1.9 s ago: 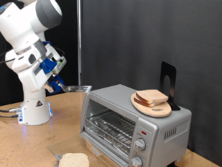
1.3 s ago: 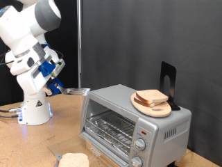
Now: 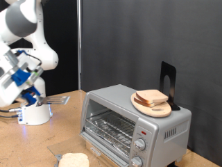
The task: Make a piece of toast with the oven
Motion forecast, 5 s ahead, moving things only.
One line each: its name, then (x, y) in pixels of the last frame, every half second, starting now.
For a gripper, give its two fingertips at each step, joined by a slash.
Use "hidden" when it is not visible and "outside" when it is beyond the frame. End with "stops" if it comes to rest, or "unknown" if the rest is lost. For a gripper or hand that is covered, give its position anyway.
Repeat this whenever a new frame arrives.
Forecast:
slotted metal spatula with black handle and blue grip block: (37, 98) (16, 120) (3, 150) hidden hidden hidden hidden (29, 161) (24, 162) (30, 162) (32, 161)
gripper: (27, 102)/(33, 95) (4, 124)/(12, 116) outside outside outside outside outside/(23, 162) (18, 165)/(24, 156) (11, 166)/(18, 158) (19, 166)/(25, 157) (21, 165)/(26, 156)

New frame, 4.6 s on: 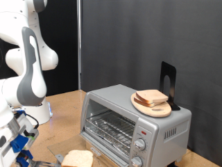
slice of white bread: (78, 160) (78, 160) (78, 160) (78, 160) (78, 160) (79, 160) (81, 161) (83, 161) (86, 160) stops
slotted metal spatula with black handle and blue grip block: (32, 161) (33, 161) (34, 161) (35, 161) (33, 157) (33, 156) (35, 158) (37, 160) (41, 162) (41, 164) (43, 163)
gripper: (20, 165)/(26, 156) (21, 164)/(26, 156) (23, 165)/(29, 156) (24, 164)/(30, 156) (22, 159)/(28, 151) (22, 159)/(29, 150) (24, 160)/(30, 151) (26, 164)/(33, 155) (31, 164)/(37, 156) outside/(37, 159) (33, 166)/(39, 158)

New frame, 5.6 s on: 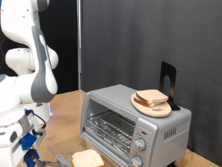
slotted metal spatula with black handle and blue grip block: (37, 161) (37, 159) (37, 159) (40, 158) (43, 157) (45, 157) (43, 157) (42, 157) (43, 154) (41, 151) (41, 154)
gripper: (27, 165)/(32, 156) (27, 162)/(32, 154) (26, 162)/(31, 154) (30, 160)/(35, 153) (34, 159)/(39, 152) (36, 159)/(41, 152) (33, 159)/(38, 152) (32, 159)/(37, 152) (36, 156)/(41, 149) (31, 153)/(35, 147) (33, 155)/(37, 149)

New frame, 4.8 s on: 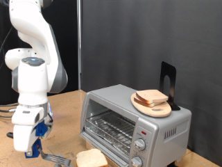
slice of white bread: (92, 159) (92, 159) (92, 159) (96, 158) (97, 158) (97, 157) (98, 158) (100, 159) (100, 157) (101, 152) (92, 146)
slotted metal spatula with black handle and blue grip block: (39, 151) (45, 157) (47, 160) (51, 159) (57, 157) (63, 155) (69, 154) (71, 155) (74, 154) (81, 150) (73, 145)
gripper: (31, 153)/(35, 147) (37, 159)/(41, 154) (39, 162)/(43, 156) (42, 162)/(46, 156) (50, 159)/(53, 153) (54, 157)/(58, 151) (60, 155)/(64, 149) (62, 158)/(66, 151) (66, 158)/(69, 151) (75, 154)/(78, 148) (64, 152)/(68, 145)

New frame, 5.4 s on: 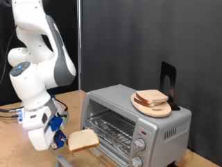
slice of white bread: (83, 141) (82, 130) (84, 129) (84, 131) (95, 130) (103, 131) (100, 133) (95, 136) (96, 135) (106, 125) (110, 120)
slotted metal spatula with black handle and blue grip block: (64, 141) (60, 135) (61, 131) (62, 131) (74, 130) (83, 130) (79, 133) (72, 136) (73, 136) (83, 127) (89, 121)
gripper: (56, 145)/(59, 137) (57, 140)/(55, 133) (57, 136)/(56, 129) (58, 136)/(58, 129) (69, 135)/(68, 129) (80, 134)/(78, 129) (75, 137)/(74, 132) (66, 140)/(64, 135) (67, 140)/(65, 135) (79, 132)/(76, 128) (85, 125)/(81, 123)

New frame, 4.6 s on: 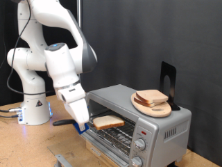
slice of white bread: (108, 122) (109, 119) (109, 116) (110, 117) (111, 120) (111, 122) (110, 122) (110, 123) (109, 124) stops
slotted metal spatula with black handle and blue grip block: (86, 125) (90, 121) (95, 117) (96, 117) (94, 117) (93, 118) (91, 119) (90, 120) (80, 123) (61, 127) (43, 131)
gripper: (81, 129)/(78, 126) (87, 126)/(82, 124) (97, 121)/(90, 121) (97, 120)/(90, 120) (92, 122)/(86, 121) (91, 122)/(85, 121) (89, 123)/(83, 121) (88, 123)/(82, 121) (83, 125)/(78, 122) (57, 131)/(55, 126) (38, 136)/(38, 130)

